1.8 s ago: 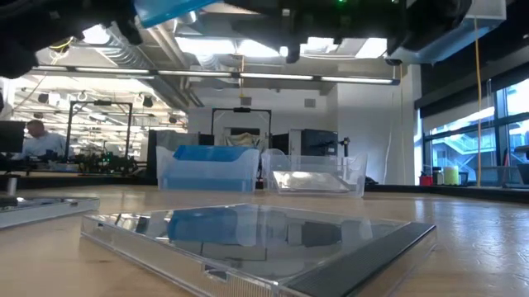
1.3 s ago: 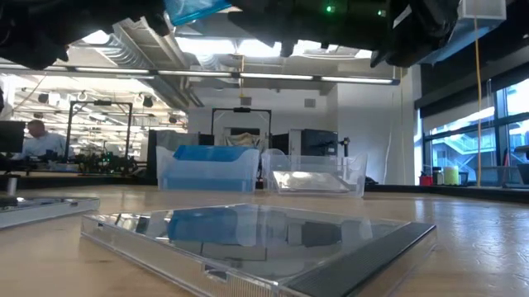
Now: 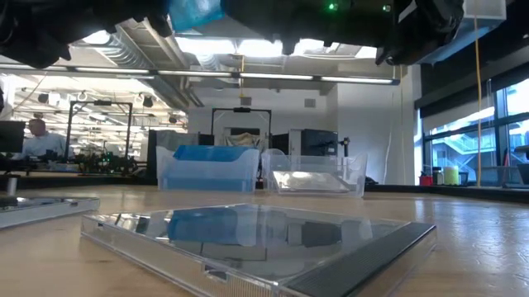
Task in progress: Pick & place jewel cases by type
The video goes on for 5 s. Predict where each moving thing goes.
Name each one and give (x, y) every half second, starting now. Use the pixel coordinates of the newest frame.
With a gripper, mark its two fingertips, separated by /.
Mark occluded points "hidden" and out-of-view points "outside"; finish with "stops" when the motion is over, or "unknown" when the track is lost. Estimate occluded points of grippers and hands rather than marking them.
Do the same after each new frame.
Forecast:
translucent blue disc case: (198, 3) (212, 25) (216, 54) (215, 77) (213, 76) (215, 74) (215, 74) (211, 84) (210, 103) (213, 120) (215, 133)
robot's left gripper: outside (205, 24)/(198, 10) (174, 56)/(164, 42) (161, 54)/(146, 37) (169, 49)/(161, 39) (170, 49)/(168, 46) (186, 46)/(186, 43) (186, 64)/(187, 62) (182, 91)/(183, 90) (189, 101)/(190, 99) (188, 129)/(190, 127)
robot's right gripper: (221, 7)/(223, 10) (222, 47)/(224, 49) (248, 81)/(249, 83) (272, 110)/(271, 112) (267, 102)/(266, 105) (268, 104)/(267, 108) (307, 155)/(306, 153) (306, 155)/(306, 152) (303, 151)/(303, 150) (294, 144)/(295, 144) (293, 143)/(295, 143)

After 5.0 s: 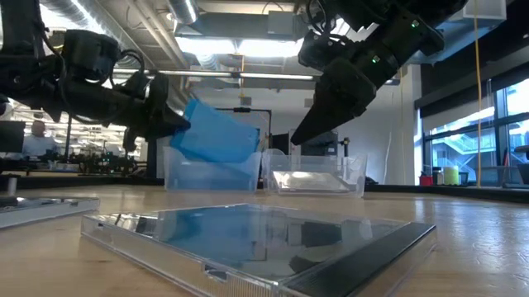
translucent blue disc case: (215, 133) (212, 135) (214, 137) (215, 137) (214, 139) (209, 156) (206, 161) (206, 161) (206, 161) (206, 161) (212, 162)
robot's left gripper: (188, 129)/(190, 127) (183, 131)/(187, 129) (185, 139)/(189, 135) (185, 144)/(191, 136) (180, 140)/(188, 129) (168, 127)/(178, 117) (154, 160)/(167, 152) (159, 140)/(171, 132) (137, 139)/(152, 138) (130, 151)/(146, 149) (154, 151)/(169, 149)

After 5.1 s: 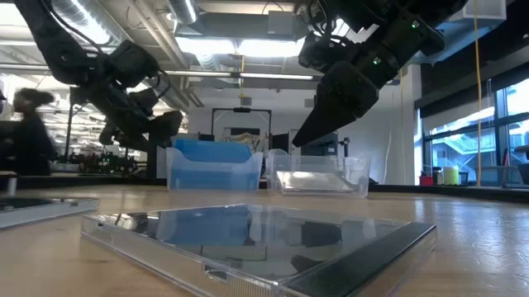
translucent blue disc case: (213, 162) (222, 158) (229, 163) stops
clear jewel case with black tray: (259, 241) (259, 241) (259, 241) (259, 241) (259, 241) (259, 241) (259, 241) (264, 240) (267, 239) (271, 231) (274, 220)
clear plastic bin: (214, 170) (221, 170) (228, 170) stops
clear plastic bin: (318, 174) (321, 174) (330, 174) stops
robot's left gripper: (157, 152)/(171, 150) (183, 145)/(195, 141) (184, 103)/(195, 100) (196, 94)/(190, 81) (182, 105)/(163, 88) (132, 175)/(89, 156) (113, 226)/(70, 227) (139, 226)/(104, 236) (138, 221)/(100, 226) (157, 218)/(132, 227) (201, 197)/(194, 210)
robot's right gripper: (295, 145)/(296, 144) (293, 143)/(294, 142) (294, 144)/(295, 143) (307, 141)/(296, 144) (366, 131)/(322, 135) (394, 175)/(345, 175) (422, 203)/(370, 199) (458, 253)/(394, 236) (446, 256)/(384, 239) (433, 254)/(379, 238) (397, 247)/(362, 233)

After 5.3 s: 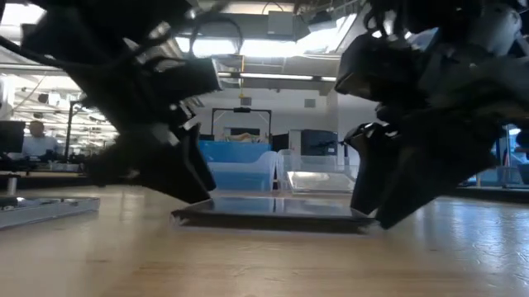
clear jewel case with black tray: (276, 214) (270, 209) (264, 204) (263, 203) (264, 203) (265, 203) (266, 203) (267, 203) (268, 203) (266, 197) (265, 191)
robot's left gripper: (215, 189)/(212, 203) (239, 184)/(241, 197) (250, 171)/(251, 183) (214, 144)/(212, 151) (176, 172)/(170, 178) (181, 193)/(178, 197) (191, 205)/(187, 207) (200, 202)/(195, 203) (205, 198)/(200, 197) (206, 192)/(200, 191) (209, 177)/(203, 175)
robot's right gripper: (368, 238)/(347, 228) (325, 217)/(315, 211) (308, 204)/(300, 200) (337, 174)/(326, 169) (349, 203)/(340, 196) (346, 208)/(337, 205) (341, 204)/(332, 202) (341, 219)/(333, 215) stops

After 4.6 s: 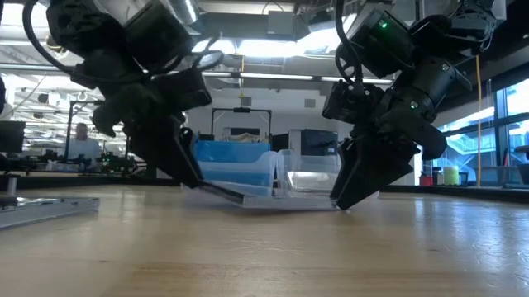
clear jewel case with black tray: (266, 196) (265, 189) (263, 183) (263, 179) (264, 176) (274, 161) (279, 152) (276, 150) (273, 145) (269, 140) (267, 149)
robot's left gripper: (207, 183)/(201, 181) (208, 177)/(203, 174) (206, 176)/(201, 170) (213, 154)/(208, 141) (214, 153)/(203, 145) (217, 147)/(202, 143) (243, 117)/(233, 113) (247, 117)/(239, 114) (250, 121)/(244, 124) (250, 120)/(245, 125) (255, 106)/(248, 114)
robot's right gripper: (340, 218)/(331, 215) (340, 218)/(331, 214) (340, 218)/(331, 214) (338, 218)/(330, 214) (337, 218)/(329, 213) (336, 217)/(329, 213) (329, 213)/(323, 209) (325, 210)/(319, 207) stops

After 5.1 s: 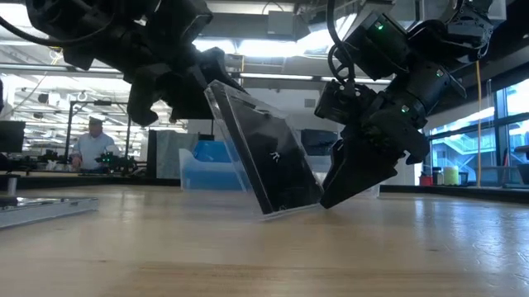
clear jewel case with black tray: (266, 150) (273, 148) (275, 156) (274, 155) (283, 151) (287, 153) (283, 164) (286, 171) (289, 176) (287, 171) (285, 166)
robot's left gripper: (255, 105)/(248, 114) (255, 97)/(240, 114) (248, 108)/(230, 125) (241, 117)/(230, 127) (241, 111)/(235, 117) (233, 124)/(228, 127) (222, 142)/(219, 145) (230, 133)/(225, 138) (235, 151)/(226, 160) (248, 139)/(243, 147) (241, 148)/(239, 150)
robot's right gripper: (323, 207)/(317, 205) (322, 206)/(316, 204) (321, 205)/(316, 204) (320, 205)/(315, 203) (314, 199)/(310, 198) (313, 198)/(308, 196) (306, 194)/(305, 189) (301, 187)/(299, 186) (300, 186)/(298, 186) (299, 184)/(297, 185) (293, 177)/(289, 177)

